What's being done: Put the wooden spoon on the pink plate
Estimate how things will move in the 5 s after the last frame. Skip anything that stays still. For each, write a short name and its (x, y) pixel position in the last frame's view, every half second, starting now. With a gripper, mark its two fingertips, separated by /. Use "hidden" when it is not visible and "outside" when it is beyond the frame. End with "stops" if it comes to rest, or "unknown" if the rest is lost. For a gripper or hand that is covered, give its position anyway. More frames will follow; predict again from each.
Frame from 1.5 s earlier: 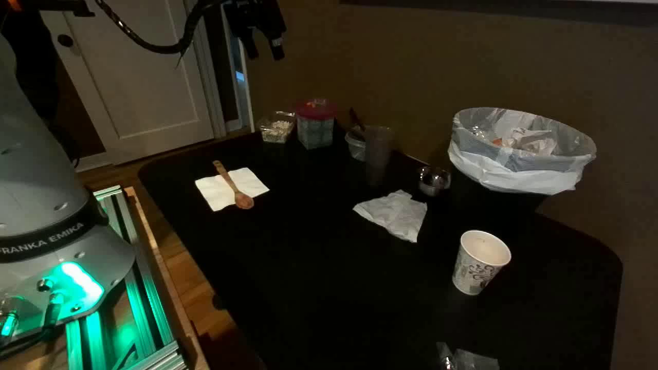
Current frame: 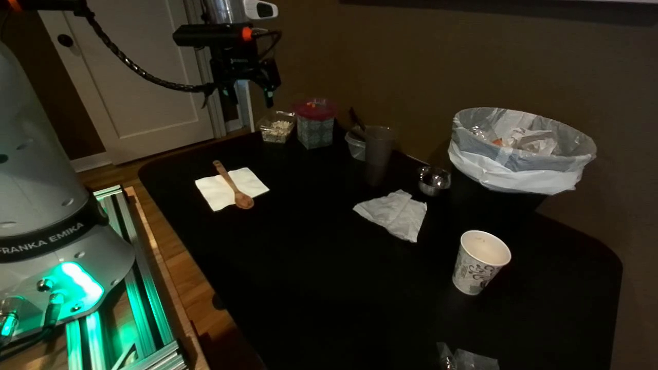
gripper: (271, 106)/(238, 105) (260, 111)/(227, 110) (251, 135)/(217, 133) (249, 142)/(214, 142) (242, 165)/(208, 164) (241, 163)/(208, 164) (236, 170)/(209, 176) (244, 182)/(225, 187) (246, 184)/(232, 188) stops

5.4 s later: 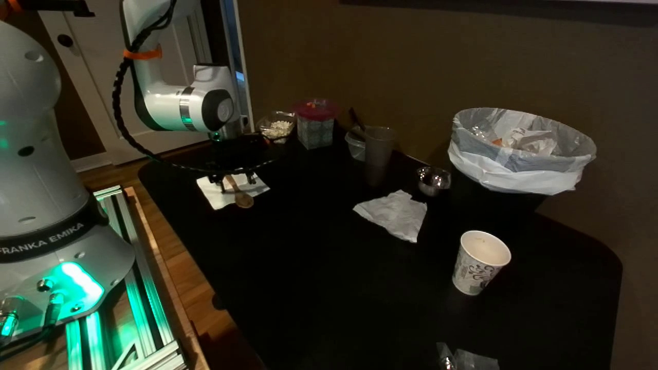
wooden spoon: (236, 188) (236, 188) (236, 185) (236, 183) (229, 163) (229, 127) (243, 98) (271, 72) (287, 66) (295, 73) (308, 79)
gripper: (248, 181)/(225, 189) (245, 183)/(227, 190) (240, 184)/(234, 186) (238, 180)/(234, 182) (232, 160)/(227, 161) (235, 121)/(230, 122) (244, 110)/(240, 111) (278, 65)/(275, 68) (293, 66)/(290, 68) (298, 72)/(296, 74) (315, 75)/(313, 78)

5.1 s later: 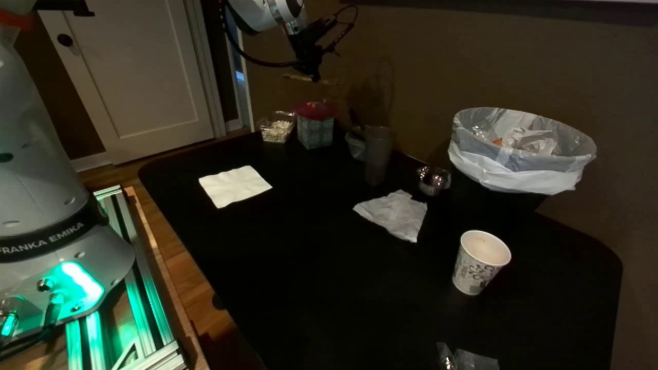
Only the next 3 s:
wooden spoon: (311, 80) (315, 89) (318, 97) (322, 103) stops
gripper: (319, 78)/(317, 81) (320, 85)/(318, 87) (319, 99)/(317, 101) (325, 100)/(323, 102) (330, 102)/(327, 104) (330, 97)/(322, 103) (331, 63)/(318, 72)

